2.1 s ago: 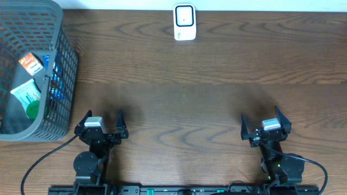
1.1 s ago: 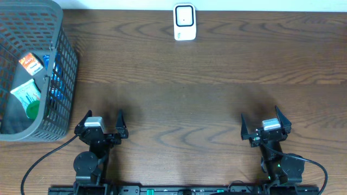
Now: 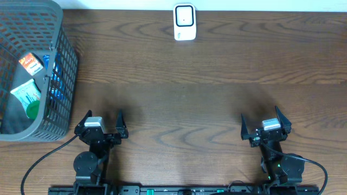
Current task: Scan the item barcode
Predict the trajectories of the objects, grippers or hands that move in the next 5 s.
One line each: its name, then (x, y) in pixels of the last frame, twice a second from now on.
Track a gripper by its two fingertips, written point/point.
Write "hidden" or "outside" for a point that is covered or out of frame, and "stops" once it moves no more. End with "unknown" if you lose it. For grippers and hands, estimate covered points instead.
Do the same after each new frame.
robot's left gripper: (91, 112)/(119, 110) (91, 112)/(119, 110) (91, 112)/(119, 110) (91, 112)/(119, 110) (91, 112)/(119, 110) (91, 112)/(119, 111) (99, 114)/(126, 115) (96, 102)/(126, 103) (77, 90)/(112, 88) (16, 96)/(44, 71) (3, 114)/(20, 83)

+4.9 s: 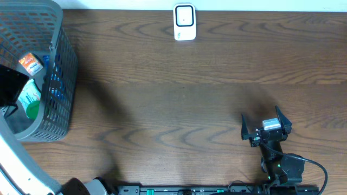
white jar with green lid: (35, 110) (35, 110) (35, 110) hidden hidden hidden hidden hidden (22, 101) (52, 99) (103, 94)
robot's left gripper: (2, 114)/(19, 83) (15, 115)/(32, 88) (26, 121)/(39, 95) (31, 126)/(42, 101) (32, 126)/(42, 101) (38, 128)/(48, 105) (39, 126)/(48, 107) (41, 126)/(49, 109) (36, 126)/(45, 110) outside/(1, 63) (96, 55)/(112, 42)

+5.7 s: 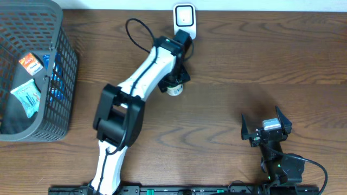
blue Oreo pack: (54, 79) (54, 79) (54, 79) (54, 79) (54, 79) (54, 79) (54, 79) (53, 78) (52, 77) (47, 74) (41, 55)
robot's left gripper: (166, 89)/(180, 82) (169, 91)/(182, 83) (160, 94)/(181, 85) (122, 39)/(155, 29) outside/(17, 49) (18, 79)/(43, 63) (41, 83)/(63, 71) (48, 88)/(69, 77) (48, 84)/(65, 75) (52, 82)/(53, 81) (10, 60)/(12, 59)

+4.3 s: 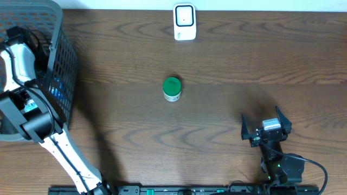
blue Oreo pack: (52, 77) (40, 69) (42, 33) (117, 45) (162, 67) (207, 88) (208, 89) (208, 89) (208, 88) (202, 89) (201, 89)
robot's left gripper: (54, 80)/(58, 77) (34, 81)/(36, 80) (50, 29)/(52, 28) (178, 53)/(179, 53) (211, 80)/(211, 81) (209, 87)/(210, 89) (201, 81)/(211, 87) (210, 85)/(210, 86) (203, 89)/(204, 89) (189, 43)/(216, 56) (31, 46)/(66, 30)

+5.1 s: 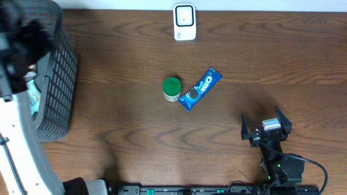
mint green wipes packet: (28, 97) (28, 97) (28, 97) (28, 97) hidden (30, 78) (74, 28) (187, 52) (225, 79) (230, 88) (225, 94)
robot's left gripper: (7, 60)/(39, 37) outside/(14, 74) (15, 101)/(33, 81) (25, 104)/(45, 88) (33, 101)/(37, 99) (15, 76)/(16, 75) (92, 27)/(94, 26) (197, 59)/(198, 60) (228, 85)/(229, 86) (232, 91)/(234, 92) (212, 89)/(226, 99)

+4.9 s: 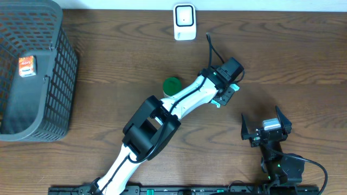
robot's left gripper: (217, 91)/(224, 96) (209, 84)/(228, 95) (225, 85)/(226, 85) (223, 96)/(224, 96) (223, 85)/(228, 87) (228, 102)/(228, 102) (223, 107)/(223, 107) (208, 69)/(235, 81) (49, 41)/(86, 28) outside/(4, 43) outside/(22, 45)

